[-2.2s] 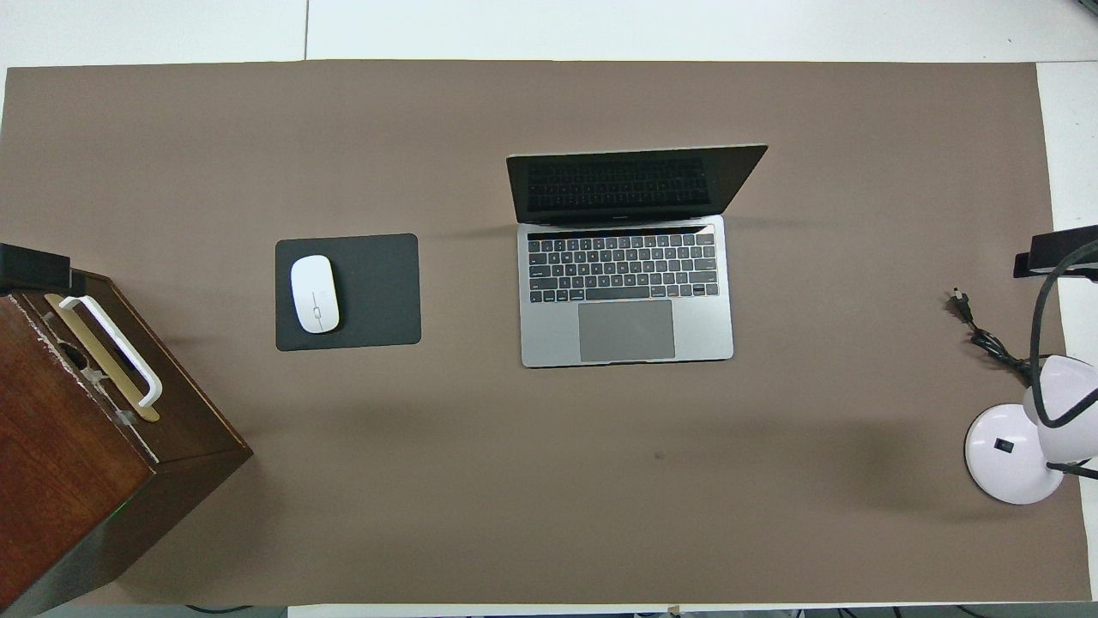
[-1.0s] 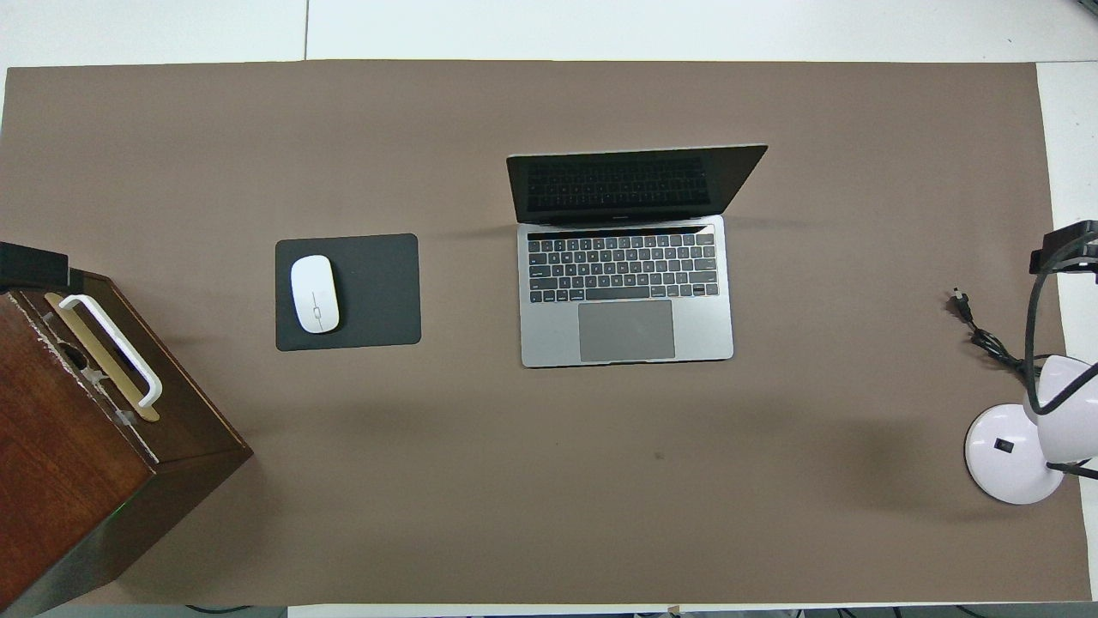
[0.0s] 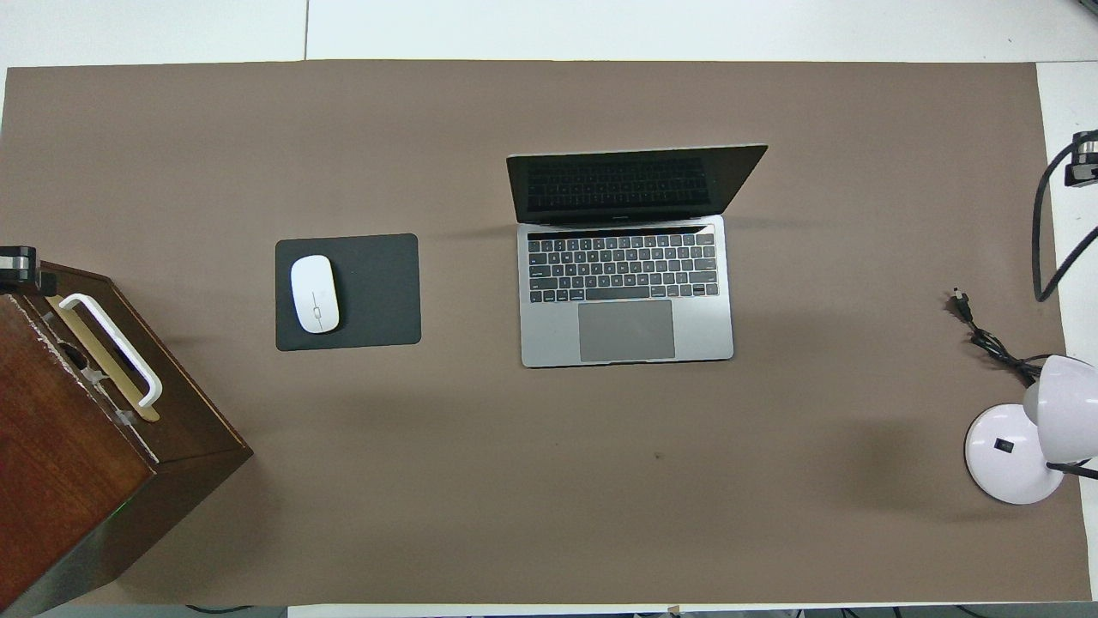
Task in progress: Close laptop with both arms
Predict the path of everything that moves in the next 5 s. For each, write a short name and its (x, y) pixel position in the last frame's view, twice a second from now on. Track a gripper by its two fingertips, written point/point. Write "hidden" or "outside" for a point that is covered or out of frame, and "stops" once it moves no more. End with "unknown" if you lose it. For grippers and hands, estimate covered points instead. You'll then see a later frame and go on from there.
robot's left gripper: (44, 283)/(43, 283) (110, 277)/(110, 277) (216, 291)/(215, 291) (333, 304)/(332, 304) (428, 314)/(427, 314) (491, 323)/(491, 323) (531, 333)/(530, 333) (549, 337)/(548, 337) (544, 335)/(544, 335) (539, 331)/(538, 331) (535, 329)/(534, 329)
robot's right gripper: (1076, 176)/(1075, 176) (1056, 97)/(1056, 97) (987, 54)/(986, 54) (883, 51)/(882, 51) (787, 61)/(787, 61) (716, 96)/(715, 96) (691, 119)/(691, 119) (690, 127)/(689, 127) (707, 125)/(707, 125) (708, 124)/(707, 124) (698, 126)/(698, 126)

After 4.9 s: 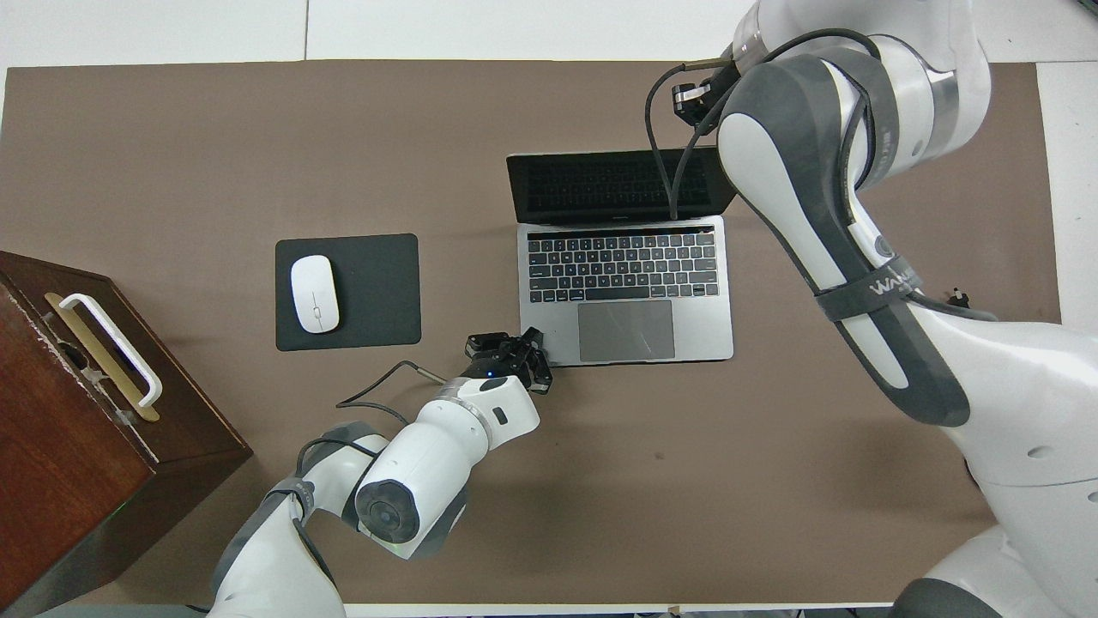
silver laptop: (630, 256) (629, 258) (627, 268) (624, 290) stops
robot's right gripper: (699, 125)/(699, 125) (699, 132)/(698, 132) (699, 167)/(698, 167) (682, 209)/(681, 209) (664, 252)/(663, 252) (657, 277)/(657, 277) (654, 284)/(653, 284) (651, 287)/(651, 287) (652, 287)/(651, 287) (667, 270)/(666, 270) (810, 210)/(810, 210)

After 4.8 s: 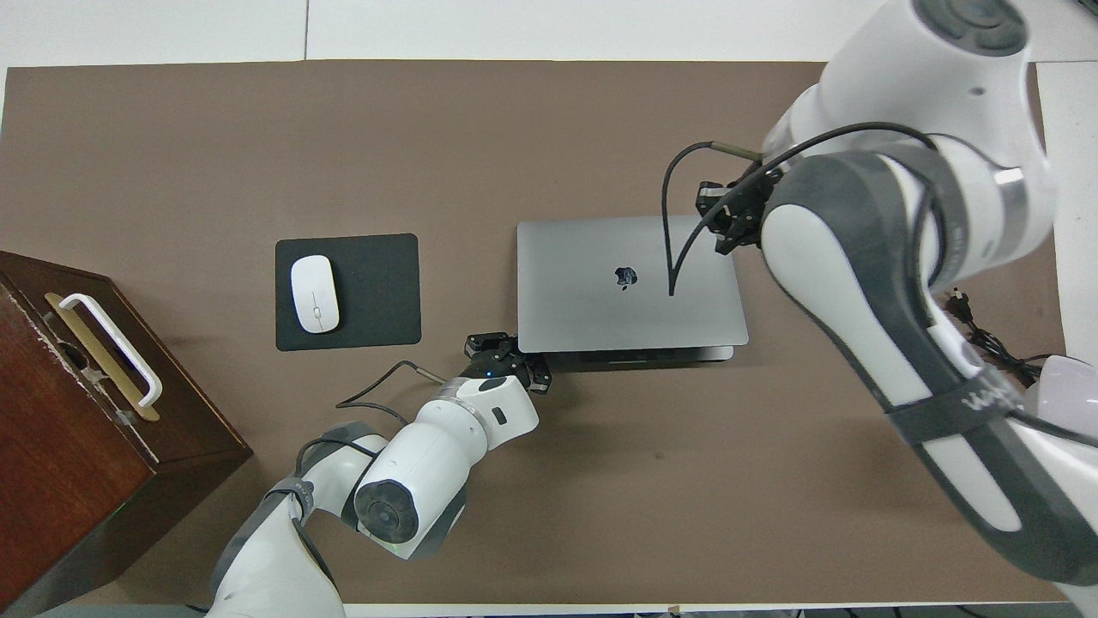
robot's left gripper: (534, 329)/(534, 329) (525, 326)/(525, 326) (497, 344)/(496, 343) (445, 376)/(444, 376) (345, 359)/(344, 359) (263, 337)/(204, 338) (146, 328)/(58, 330) (105, 293)/(10, 298) (80, 265)/outside (108, 280)/(16, 288) (110, 288)/(19, 295)
robot's right gripper: (724, 244)/(723, 243) (932, 185)/(931, 185) (1029, 172)/(1014, 172) (1039, 175)/(949, 163) (1012, 207)/(924, 186) (1006, 231)/(918, 211) (1010, 235)/(920, 217) (1038, 230)/(940, 217) (1053, 223)/(954, 212) stops

